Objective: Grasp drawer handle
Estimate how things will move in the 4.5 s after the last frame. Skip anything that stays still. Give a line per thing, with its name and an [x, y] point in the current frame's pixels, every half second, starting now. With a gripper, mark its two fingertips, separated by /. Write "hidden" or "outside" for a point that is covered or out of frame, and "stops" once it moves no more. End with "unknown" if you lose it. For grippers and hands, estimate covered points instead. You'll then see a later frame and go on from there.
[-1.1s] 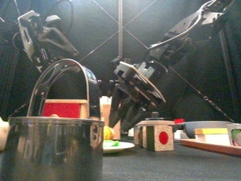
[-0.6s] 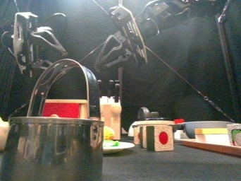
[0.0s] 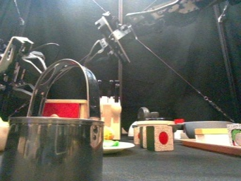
left gripper: [50, 80]/[41, 97] [54, 90]/[41, 103] [55, 93]/[43, 107] [55, 96]/[44, 110] [56, 99]/[45, 113] [58, 102]/[45, 116] [59, 104]/[46, 118] [61, 107]/[47, 120] [62, 109]/[47, 122] [63, 111]/[48, 123]
right gripper: [81, 66]/[84, 68] [78, 74]/[82, 77] [81, 79]/[84, 82] [83, 84]/[87, 86] [85, 89]/[88, 91] [84, 93]/[88, 95] [84, 97]/[88, 99] [84, 101]/[88, 102] [84, 103]/[88, 105] [84, 103]/[88, 105]

